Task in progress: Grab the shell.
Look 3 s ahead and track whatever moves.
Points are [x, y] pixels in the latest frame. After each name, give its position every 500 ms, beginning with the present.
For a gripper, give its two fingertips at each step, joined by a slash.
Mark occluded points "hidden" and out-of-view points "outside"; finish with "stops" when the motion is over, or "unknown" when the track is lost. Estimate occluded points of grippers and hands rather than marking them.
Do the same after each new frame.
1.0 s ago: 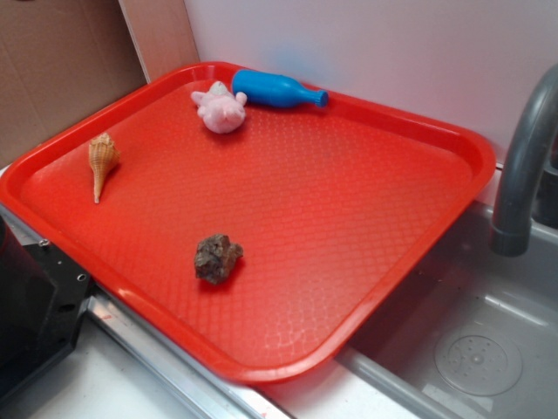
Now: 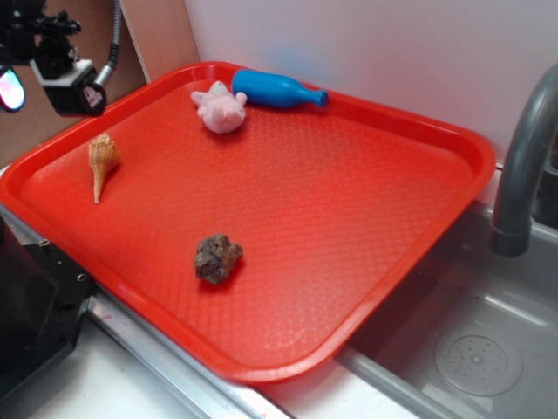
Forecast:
orange spiral seashell: [103, 161] [103, 161] [103, 161] [103, 161] [100, 153] [91, 132] [82, 111]
robot's right gripper: [15, 104]/[81, 107] [16, 120]/[84, 115] [32, 128]/[97, 121] [82, 161]/[138, 154] [99, 162]/[144, 159] [78, 128]/[115, 128] [109, 109]/[142, 116]

